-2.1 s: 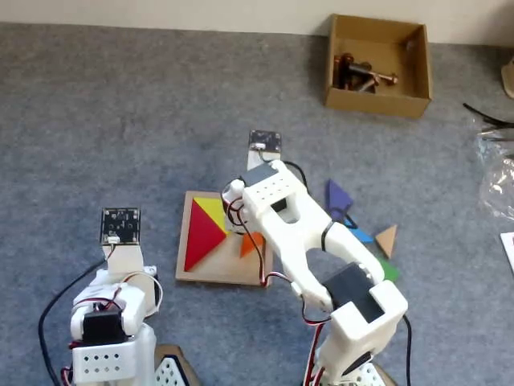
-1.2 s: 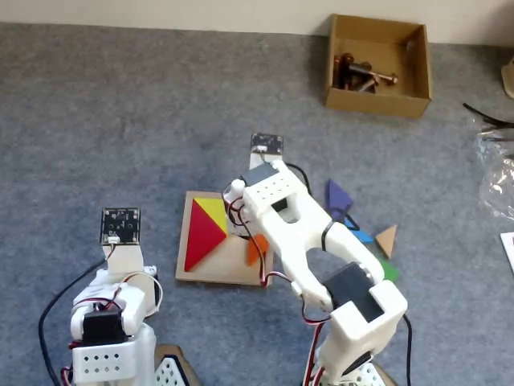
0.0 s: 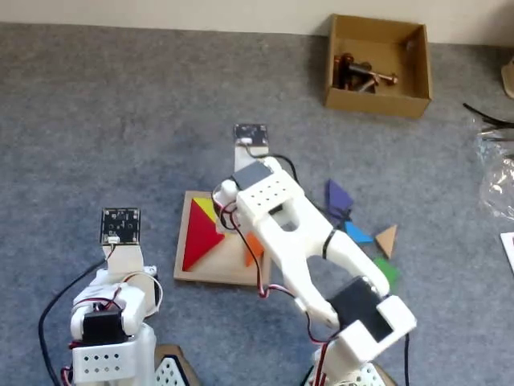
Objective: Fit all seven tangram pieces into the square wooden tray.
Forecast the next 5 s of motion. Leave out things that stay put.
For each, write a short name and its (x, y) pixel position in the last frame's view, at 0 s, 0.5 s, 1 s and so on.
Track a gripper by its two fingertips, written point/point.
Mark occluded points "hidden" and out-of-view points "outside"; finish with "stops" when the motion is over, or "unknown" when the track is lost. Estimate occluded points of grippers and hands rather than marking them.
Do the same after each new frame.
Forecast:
right gripper: (236, 230)/(251, 228) (234, 243)/(247, 241) (233, 255)/(244, 252) (237, 260)/(246, 258) (243, 270)/(252, 268) (244, 266)/(253, 264) (246, 256)/(255, 253) (252, 246)/(260, 244) (253, 238)/(262, 237) (270, 233)/(279, 232) (310, 232)/(319, 231)

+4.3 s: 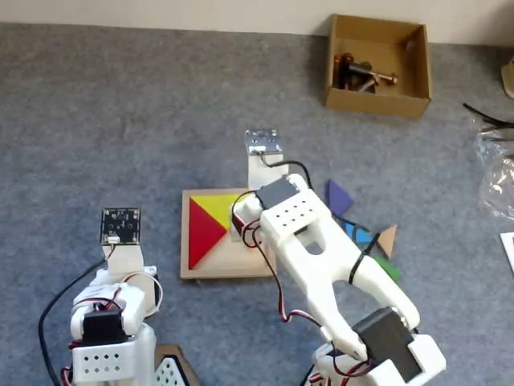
right gripper: (254, 234)/(263, 232) (294, 232)/(303, 232) (334, 231)/(343, 231) (374, 229)/(383, 230) (368, 219)/(379, 220) (369, 202)/(382, 203) (338, 200)/(362, 202) (320, 199)/(350, 199) (316, 203)/(349, 202) (319, 204)/(351, 202) (322, 204)/(352, 201)

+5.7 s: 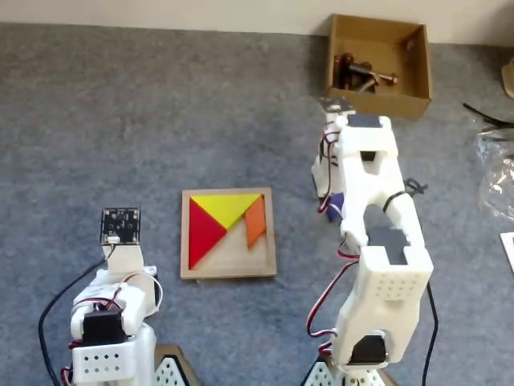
purple triangle piece: (338, 201) (338, 201) (338, 201) (337, 201) (334, 202) (329, 203) (327, 206) (324, 210) (310, 218) (292, 227) (286, 230)
right gripper: (324, 199)/(352, 191) (324, 206)/(351, 195) (324, 207)/(350, 194) (324, 208)/(347, 193) (320, 209)/(341, 193) (317, 207)/(336, 194) (316, 208)/(334, 197) (313, 210)/(332, 200) (299, 217)/(318, 208) (281, 227)/(300, 217) (275, 231)/(294, 220)

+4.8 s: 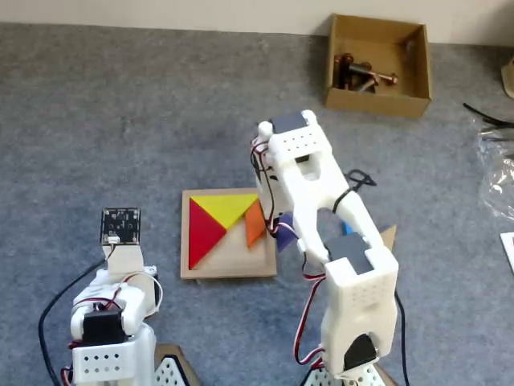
purple triangle piece: (286, 230) (290, 223) (293, 224) (287, 246) (283, 253) (276, 255) (261, 246) (254, 238) (250, 245) (244, 257) (248, 258)
right gripper: (275, 231)/(294, 220) (279, 223)/(298, 213) (283, 223)/(302, 215) (279, 243)/(299, 236) (277, 249)/(296, 244) (270, 251)/(288, 248) (255, 241)/(274, 241) (249, 232)/(268, 233) (244, 239)/(263, 240) (238, 251)/(258, 252) (243, 252)/(262, 253)

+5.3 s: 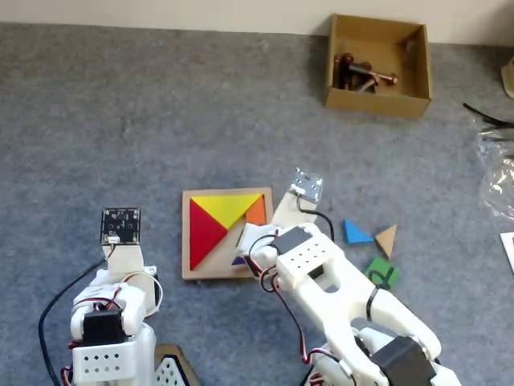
purple triangle piece: (253, 254) (255, 256) (254, 256) (252, 255) (247, 258) (249, 259) (247, 264) stops
right gripper: (247, 249)/(267, 250) (250, 250)/(269, 252) (249, 249)/(268, 251) (246, 249)/(266, 251) (242, 253)/(261, 253) (243, 253)/(262, 253) (241, 259)/(260, 259) stops

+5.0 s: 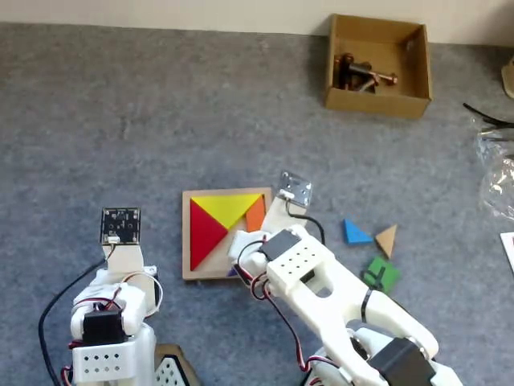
right gripper: (240, 258)/(262, 259) (240, 257)/(264, 258) (245, 253)/(269, 255) (257, 249)/(281, 249) (275, 252)/(297, 249) (298, 264)/(313, 258) (297, 282)/(305, 275) (279, 290)/(284, 282) (267, 291)/(271, 283) (259, 287)/(263, 279) (253, 281)/(257, 274)

